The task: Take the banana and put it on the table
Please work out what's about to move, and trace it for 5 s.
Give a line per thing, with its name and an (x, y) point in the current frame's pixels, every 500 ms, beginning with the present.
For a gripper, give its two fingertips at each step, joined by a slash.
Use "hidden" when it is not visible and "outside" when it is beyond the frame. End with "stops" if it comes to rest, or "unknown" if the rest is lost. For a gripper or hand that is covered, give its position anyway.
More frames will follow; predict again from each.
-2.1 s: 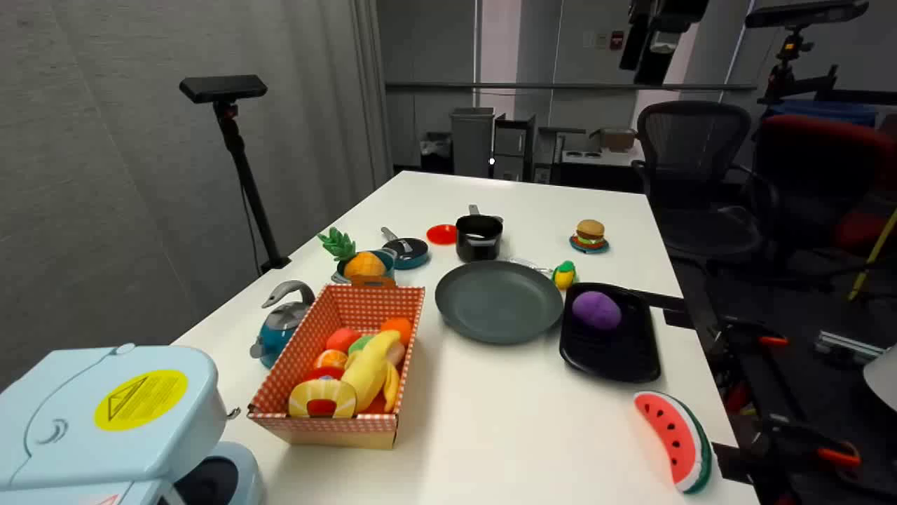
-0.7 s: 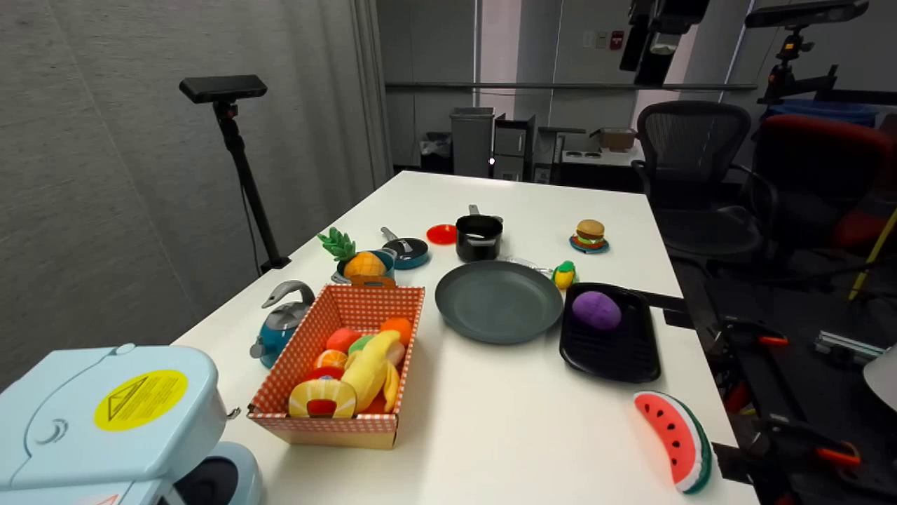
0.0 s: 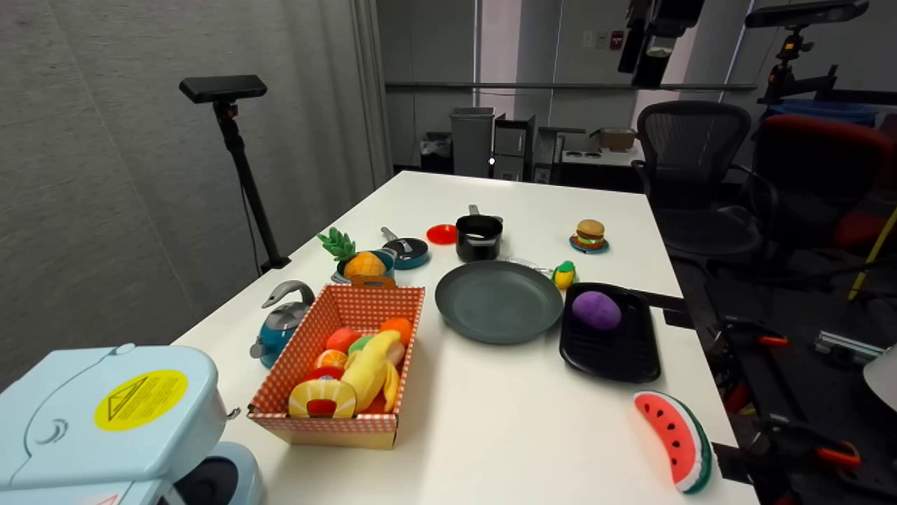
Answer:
gripper: (627, 71)/(640, 86) (594, 115)/(610, 137) (543, 180)/(568, 207) (498, 226)/(533, 257) (475, 267)/(514, 303) (474, 290)/(514, 326) (472, 296)/(513, 333) (421, 319)/(453, 367) (386, 314)/(405, 363) (380, 326)/(394, 374) (377, 361)/(385, 390)

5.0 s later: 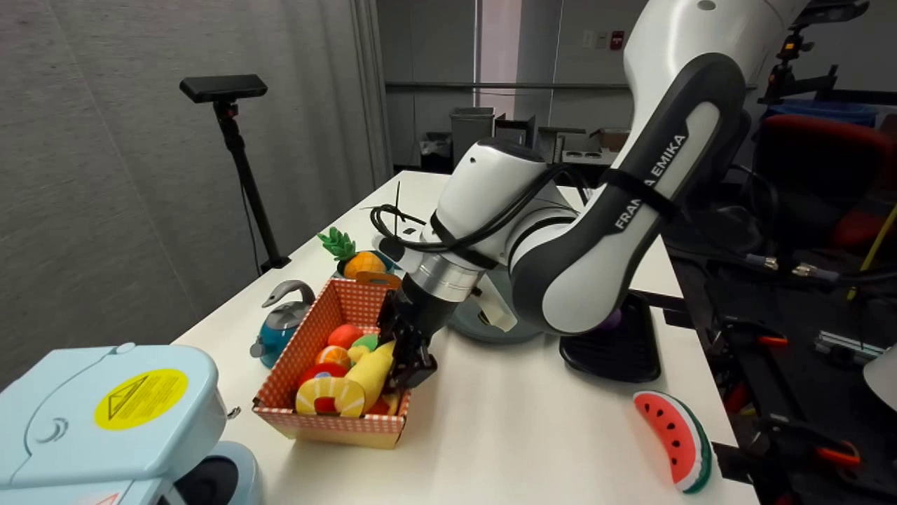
yellow plush banana: (373, 376) (364, 373) (351, 334) (357, 281) (384, 239) (406, 215) (430, 201) (471, 181) (506, 172) (522, 185) (525, 210)
gripper: (377, 361)/(385, 390) (374, 369)/(377, 377) (365, 333)/(366, 339) (366, 282)/(366, 288) (401, 232)/(401, 236) (420, 215)/(418, 219) (440, 205)/(439, 209) (485, 180)/(484, 184) (520, 170)/(519, 174) (538, 185)/(537, 188) (540, 207)/(537, 212)

